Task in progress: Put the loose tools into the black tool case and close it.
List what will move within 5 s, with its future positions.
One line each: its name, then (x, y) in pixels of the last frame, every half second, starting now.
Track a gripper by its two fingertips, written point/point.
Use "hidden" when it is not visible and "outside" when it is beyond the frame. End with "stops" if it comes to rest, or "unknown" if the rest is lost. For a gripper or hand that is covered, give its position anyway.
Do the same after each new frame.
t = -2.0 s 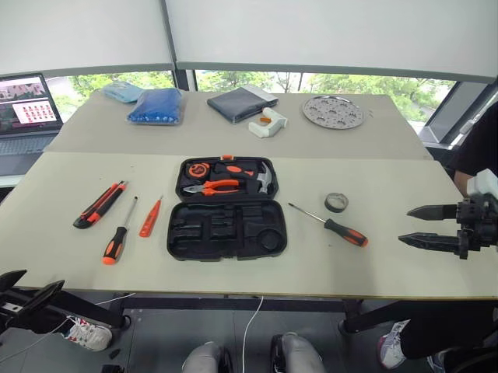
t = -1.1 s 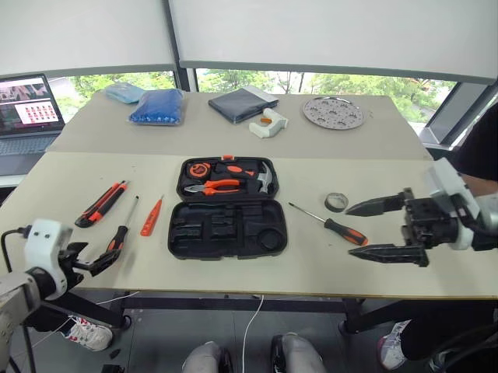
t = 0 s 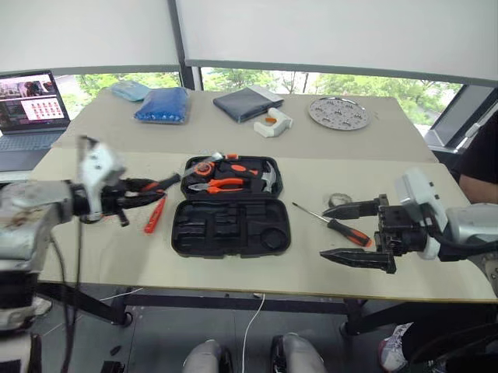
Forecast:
black and orange screwdriver: (171, 180) (216, 204) stops
black and orange screwdriver: (340, 228) (340, 228) (340, 228) (340, 228) (340, 228) (340, 228) (340, 228) (327, 226) (261, 214) (253, 211) (249, 213)
left gripper: (160, 183)/(166, 194) (209, 197)/(207, 208) (206, 200)/(205, 211) (213, 192)/(211, 211) (219, 204)/(217, 207) (214, 176)/(214, 187) (220, 186)/(223, 220) (203, 200)/(206, 234) (185, 200)/(190, 233) stops
right gripper: (322, 214)/(320, 253) (328, 220)/(318, 255) (329, 211)/(319, 247) (325, 213)/(315, 249) (324, 214)/(314, 249) (370, 228)/(351, 256) (377, 221)/(356, 238) (341, 228)/(332, 236) (268, 209)/(268, 220) (261, 207)/(261, 217) (260, 201)/(260, 225)

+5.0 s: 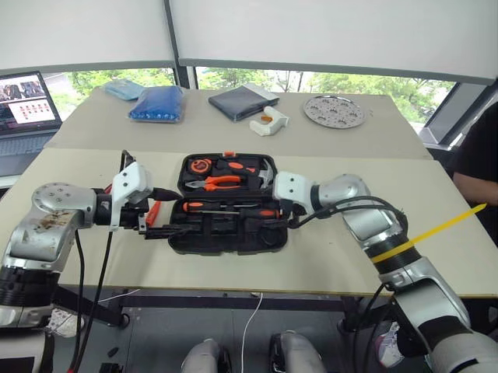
orange voltage tester pen: (153, 217) (153, 217) (153, 217) (153, 217) (153, 217) (154, 211) (167, 195) (212, 221) stops
left gripper: (183, 197)/(189, 230) (186, 197)/(194, 228) (149, 207)/(166, 230) (112, 217)/(138, 232) (116, 232)/(140, 238) (153, 212)/(163, 212) (164, 195)/(168, 200) (203, 214)/(200, 224) (208, 212)/(202, 228) (218, 202)/(216, 207) (219, 215)/(218, 219)
right gripper: (260, 201)/(260, 225) (240, 211)/(241, 215) (255, 201)/(253, 215) (270, 191)/(265, 214) (276, 198)/(268, 234) (277, 203)/(266, 239) (294, 216)/(284, 250) (299, 223)/(287, 257) (307, 221)/(292, 255) (304, 218)/(289, 249) (300, 218)/(286, 250)

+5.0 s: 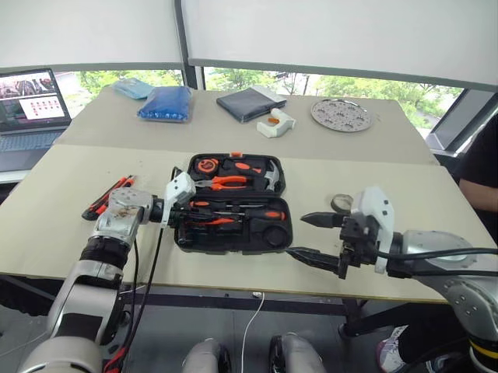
orange and black utility knife: (107, 200) (107, 200) (107, 200) (107, 200) (104, 200) (155, 216) (213, 233) (223, 238) stops
left gripper: (219, 215)/(218, 219) (210, 214)/(209, 218) (87, 234)/(117, 245) (73, 195)/(102, 211) (101, 204)/(118, 212) (150, 217)/(153, 228) (201, 228)/(198, 247) (217, 216)/(216, 244) (219, 232)/(217, 242) (222, 223)/(222, 235) (229, 196)/(232, 221)
right gripper: (300, 218)/(286, 250) (293, 220)/(279, 253) (270, 194)/(261, 226) (264, 200)/(256, 234) (279, 205)/(266, 241) (288, 210)/(274, 244) (293, 219)/(280, 252) (296, 223)/(282, 255) (296, 221)/(280, 253) (312, 212)/(295, 240) (341, 200)/(320, 221)

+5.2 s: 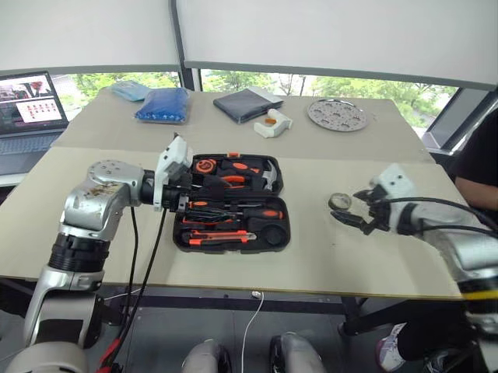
black and orange screwdriver: (216, 206) (216, 206) (216, 206) (216, 206) (216, 206) (218, 207) (225, 215) (231, 224) (232, 219) (237, 209) (242, 198)
black and orange screwdriver: (251, 214) (251, 214) (251, 214) (251, 214) (251, 214) (254, 216) (264, 226) (271, 237) (272, 231) (277, 218) (282, 206)
orange voltage tester pen: (206, 221) (206, 221) (206, 221) (206, 221) (206, 221) (209, 222) (216, 231) (222, 241) (223, 236) (230, 225) (236, 213)
orange and black utility knife: (220, 238) (220, 238) (220, 238) (220, 238) (220, 238) (222, 240) (230, 251) (235, 262) (237, 257) (244, 244) (250, 231)
roll of black tape: (342, 204) (329, 203) (291, 211) (272, 235) (272, 235) (275, 237) (286, 251) (293, 264) (294, 258) (299, 243) (304, 229)
black tool case: (232, 207) (232, 207) (232, 207) (232, 207) (232, 207) (234, 207) (243, 216) (250, 226) (251, 218) (257, 200) (262, 183)
left gripper: (232, 186)/(236, 216) (225, 195)/(228, 227) (221, 209)/(221, 245) (223, 210)/(223, 248) (187, 213)/(186, 229) (171, 215)/(171, 219) (186, 222)/(185, 226) (192, 209)/(196, 216) (194, 174)/(206, 183) (200, 161)/(210, 171) (206, 148)/(215, 158)
right gripper: (352, 195)/(331, 213) (321, 202)/(312, 211) (284, 210)/(279, 219) (268, 231)/(261, 251) (292, 218)/(289, 227) (303, 215)/(302, 218) (303, 232)/(303, 235) (316, 221)/(309, 227) (322, 181)/(306, 191) (321, 168)/(309, 176) (320, 155)/(312, 161)

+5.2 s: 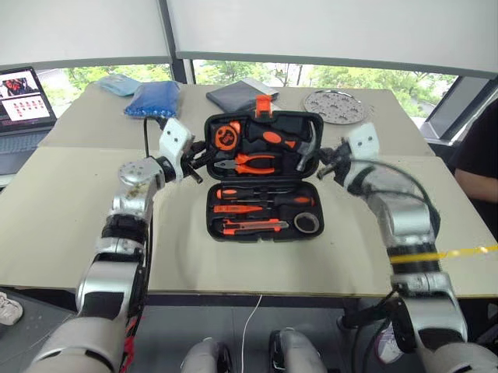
black tool case: (265, 176) (258, 209) (265, 214) (276, 212) (282, 212) (279, 213) (279, 213) stops
left gripper: (209, 143)/(216, 153) (167, 169)/(186, 188) (183, 183)/(195, 197) (215, 194)/(217, 199) (237, 178)/(237, 182) (272, 190)/(272, 193) (279, 197)/(278, 200) (282, 201)/(281, 205) (282, 203)/(282, 207) (284, 205)/(283, 209) (290, 208)/(288, 212)
right gripper: (320, 150)/(313, 155) (361, 190)/(348, 198) (347, 209)/(337, 216) (318, 224)/(314, 228) (326, 220)/(325, 223) (318, 225)/(317, 228) (310, 233)/(309, 235) (308, 217)/(307, 220) (309, 229)/(308, 232) (305, 234)/(304, 236) (300, 217)/(299, 220)

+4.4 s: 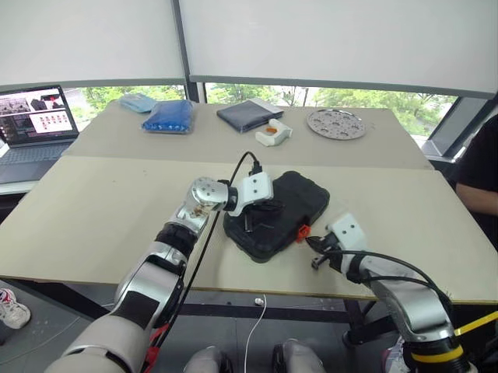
black tool case: (275, 216) (277, 216) (274, 216) (272, 216) (274, 216) (275, 217) (275, 217) (275, 217) (271, 216) (269, 216) (264, 214)
right gripper: (306, 237)/(305, 239) (301, 220)/(300, 223) (307, 223)/(298, 233) (307, 229)/(296, 241) (307, 230)/(295, 240) (316, 229)/(301, 243) (315, 232)/(307, 241) (304, 238)/(302, 240) (301, 230)/(300, 232) (305, 223)/(304, 225) (297, 218)/(296, 221)

